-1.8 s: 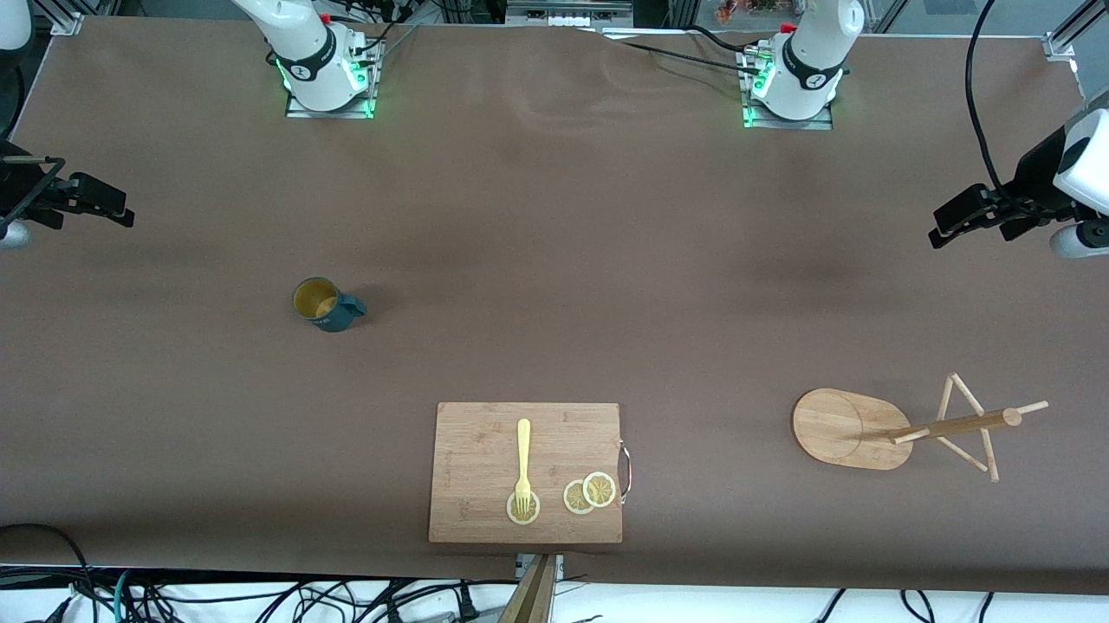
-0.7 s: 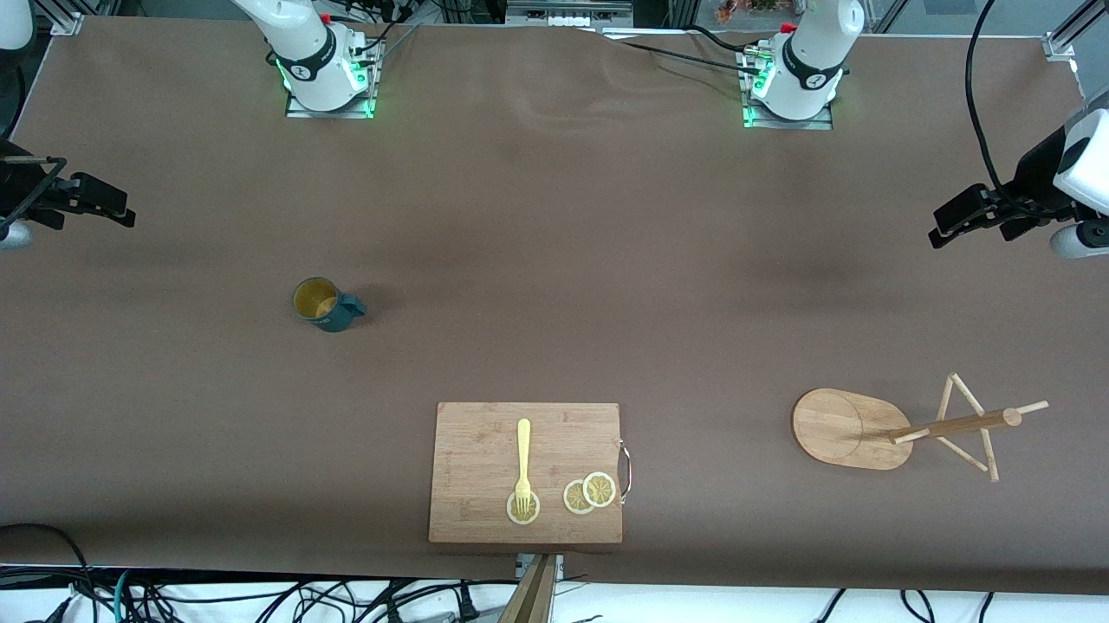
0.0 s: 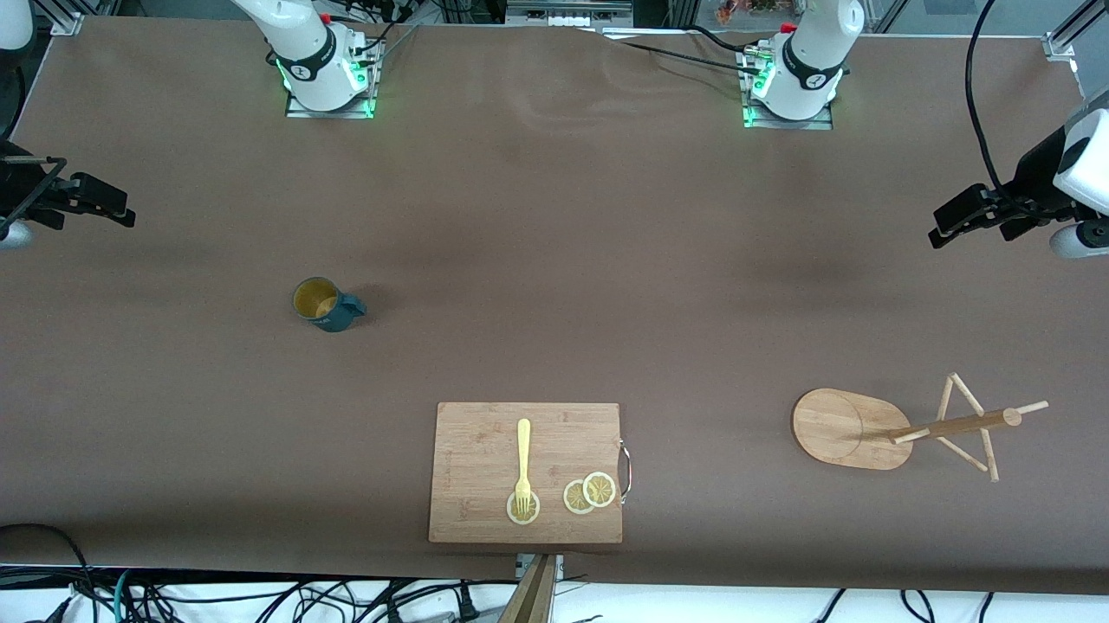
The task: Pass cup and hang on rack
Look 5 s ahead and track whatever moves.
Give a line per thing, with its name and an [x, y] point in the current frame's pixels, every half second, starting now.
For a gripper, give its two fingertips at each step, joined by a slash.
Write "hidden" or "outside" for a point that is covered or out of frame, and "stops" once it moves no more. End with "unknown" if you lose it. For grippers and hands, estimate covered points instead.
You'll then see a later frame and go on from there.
teal mug with yellow interior: [326, 305] [326, 305] [326, 305] [326, 305] [326, 305] [326, 305] [326, 305] [328, 305] [326, 300] [361, 283] [494, 267]
robot's right gripper: [65, 223]/[129, 221] [65, 223]/[129, 221] [105, 239]/[168, 233] [196, 314]/[251, 306] [242, 322]/[291, 325] [264, 295]/[311, 299] [276, 294]/[319, 297] [296, 300]/[307, 300] [296, 297]/[298, 297] [325, 279]/[327, 279] [464, 260]/[466, 261]

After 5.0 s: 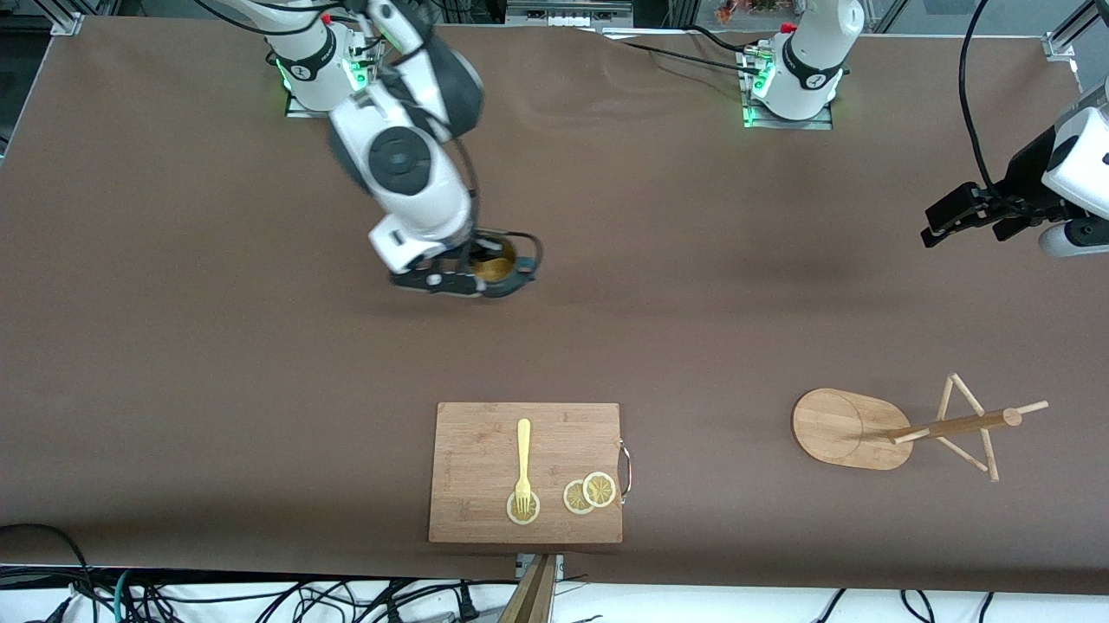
teal mug with yellow interior: [499, 267] [596, 273] stops
robot's left gripper: [927, 239]/[993, 233] [931, 242]/[997, 236] [930, 242]/[997, 237] [923, 242]/[989, 237] [884, 239]/[950, 238] [803, 241]/[865, 249] [762, 259]/[804, 291] [733, 262]/[751, 309] [688, 269]/[687, 316] [661, 272]/[653, 316] [625, 264]/[615, 305]
robot's right gripper: [470, 260]/[472, 260] [569, 262]/[571, 263] [574, 265]/[577, 266] [537, 265]/[572, 275] [386, 235]/[444, 251] [142, 247]/[203, 259] [117, 243]/[178, 239] [121, 216]/[183, 207] [125, 217]/[186, 205] [125, 229]/[186, 216] [130, 281]/[190, 269]

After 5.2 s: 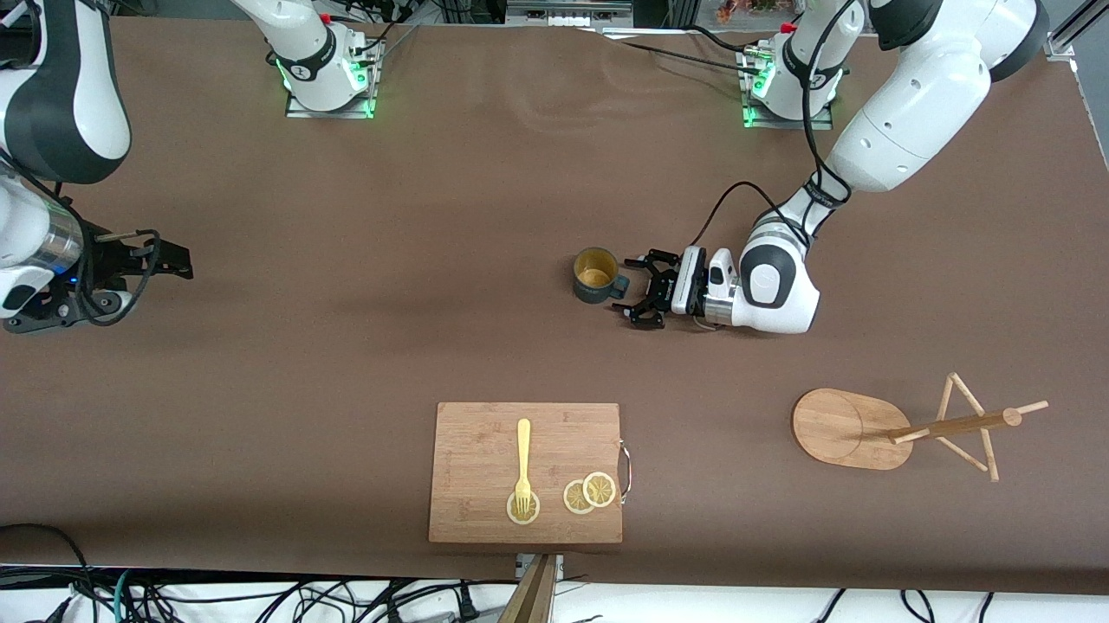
teal mug with yellow interior: [598, 275] [596, 273] [596, 270] [625, 277] [711, 256] [807, 239] [892, 259] [914, 307] [923, 340] [941, 363] [950, 374]
robot's left gripper: [623, 264]/[612, 305] [615, 264]/[606, 295] [612, 277]/[610, 286] [639, 285]/[637, 294] [716, 255]/[715, 266] [827, 226]/[828, 237] [907, 238]/[904, 246] [931, 284]/[924, 288] [938, 318]/[930, 320] [958, 337]/[948, 337] [969, 351]/[957, 350]
robot's right gripper: [127, 286]/[187, 273] [122, 278]/[183, 265] [75, 250]/[140, 240] [35, 243]/[103, 237] [25, 237]/[96, 230] [38, 233]/[107, 226] [42, 225]/[110, 217] [48, 226]/[116, 218] [51, 227]/[119, 218] stops

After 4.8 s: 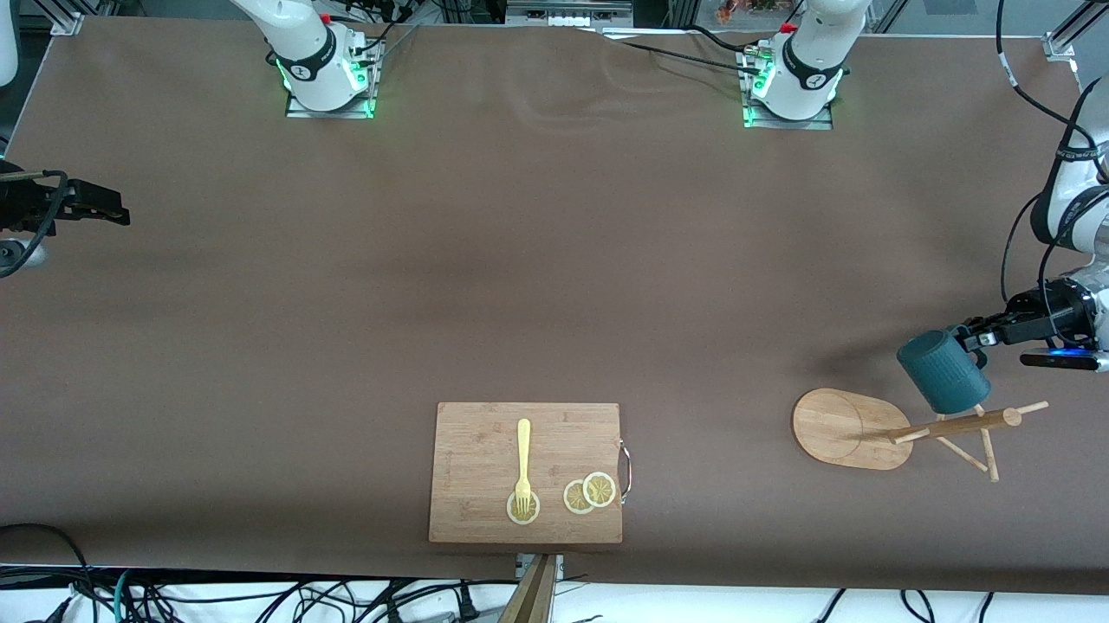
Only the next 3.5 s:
robot's left gripper: [962, 345]/[951, 344] [976, 355]/[964, 354] [1000, 356]/[962, 354] [1050, 294]/[1012, 302] [1024, 209]/[1041, 243] [970, 138]/[1019, 171] [932, 166]/[997, 174] [925, 187]/[992, 185]
robot's right gripper: [57, 228]/[125, 218] [57, 228]/[124, 218] [57, 228]/[125, 218] [61, 222]/[128, 212] [58, 226]/[126, 217] [52, 227]/[120, 223] [44, 226]/[114, 225] [36, 214]/[102, 217]

